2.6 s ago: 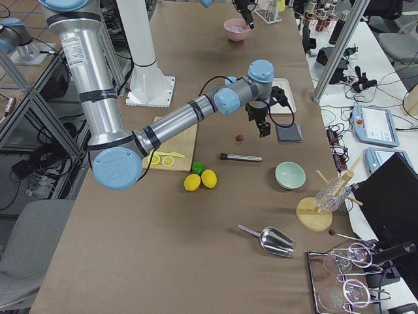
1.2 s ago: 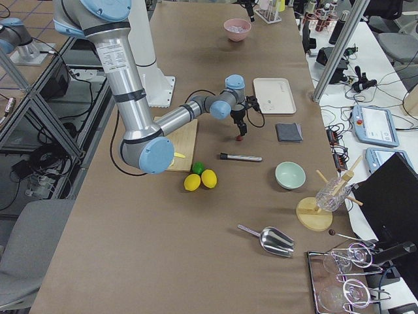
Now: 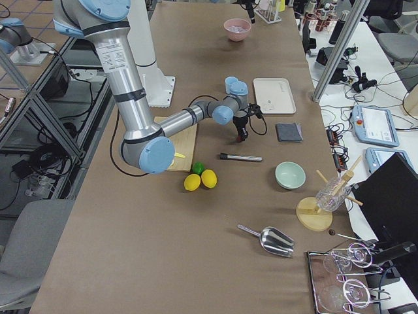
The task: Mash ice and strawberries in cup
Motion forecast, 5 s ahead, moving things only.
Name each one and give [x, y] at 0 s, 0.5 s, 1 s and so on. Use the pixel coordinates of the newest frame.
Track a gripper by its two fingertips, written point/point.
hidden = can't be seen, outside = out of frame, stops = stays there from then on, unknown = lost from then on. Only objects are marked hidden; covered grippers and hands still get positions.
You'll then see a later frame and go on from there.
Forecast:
small red strawberry: [240, 137] [248, 126] [251, 110] [241, 85] hidden hidden hidden hidden hidden hidden hidden
robot's right gripper: [240, 136]/[243, 141] [250, 126]/[253, 130] [255, 92]/[257, 97] [242, 75]/[243, 79] [236, 76]/[237, 80] [234, 77]/[236, 82] [233, 70]/[237, 82] [255, 88]/[256, 101] [258, 128]/[258, 142] [259, 148]/[259, 161] [257, 150]/[257, 163]

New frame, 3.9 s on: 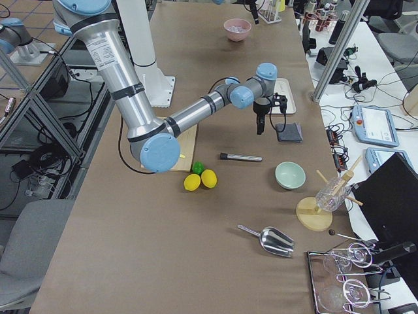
steel muddler with black tip: [241, 158] [241, 158] [241, 158] [241, 158] [242, 156] [244, 154] [245, 153] [257, 131] [261, 103] [255, 84] [246, 69]
robot's left gripper: [255, 20]/[257, 26] [257, 21]/[258, 28] [259, 22]/[260, 29] [259, 22]/[260, 29] [260, 22]/[260, 29] [260, 22]/[260, 29] [260, 22]/[260, 28] [263, 15]/[264, 22] outside/[264, 6] outside/[256, 1] outside
robot's right gripper: [259, 119]/[259, 132] [258, 144]/[258, 158] [258, 150]/[258, 164] [255, 149]/[255, 163] [255, 152]/[255, 166] [255, 157]/[255, 163] [261, 151]/[262, 155] [274, 129]/[275, 134] [277, 97]/[278, 101] [269, 68]/[272, 72] [264, 50]/[267, 53]

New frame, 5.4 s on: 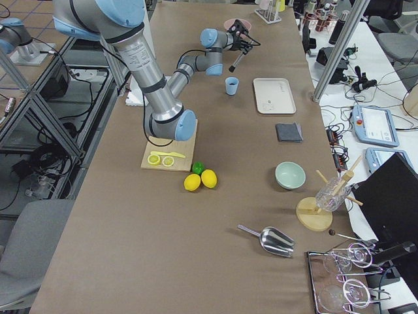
steel muddler with black tip: [240, 58] [239, 59] [238, 61] [237, 61] [235, 60] [235, 60] [235, 62] [236, 64] [236, 65] stops
robot's right gripper: [250, 45]/[252, 48] [250, 45]/[253, 48] [247, 48]/[250, 51] [241, 50]/[243, 53] [241, 49]/[243, 52] [241, 49]/[243, 52] [241, 52]/[243, 55] [241, 52]/[243, 55] [242, 53]/[244, 56] [242, 59]/[244, 62] [241, 59]/[243, 61]

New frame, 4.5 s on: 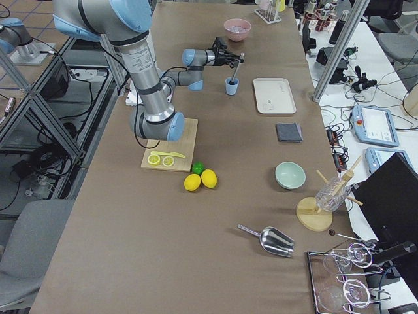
steel muddler with black tip: [237, 70] [238, 67] [238, 64] [238, 62] [238, 67] [238, 70] [238, 71] [239, 67] [242, 54] [257, 76] [271, 97]
robot's right gripper: [241, 60]/[244, 62] [241, 58]/[243, 61] [242, 51]/[244, 53] [243, 52]/[246, 55] [244, 58]/[246, 60] [243, 58]/[245, 61] [243, 59]/[245, 62] [243, 58]/[245, 61] [249, 39]/[251, 42] [260, 34]/[263, 37] [285, 72]/[287, 75]

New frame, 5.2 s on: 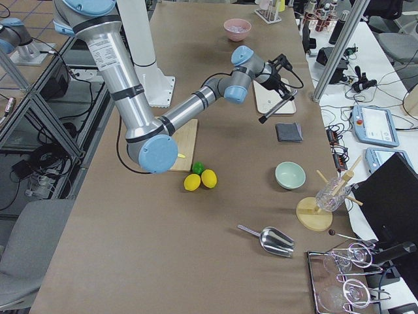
steel muddler with black tip: [278, 107] [265, 123] [253, 138] [246, 149] [244, 156] [243, 159] stops
robot's right gripper: [291, 96]/[293, 99] [276, 127]/[277, 131] [263, 140]/[264, 144] [260, 149]/[261, 153] [257, 157]/[258, 161] [258, 158]/[259, 162] [260, 156]/[260, 162] [265, 148]/[267, 162] [268, 139]/[269, 157] [234, 176]/[237, 198] [220, 199]/[221, 223]

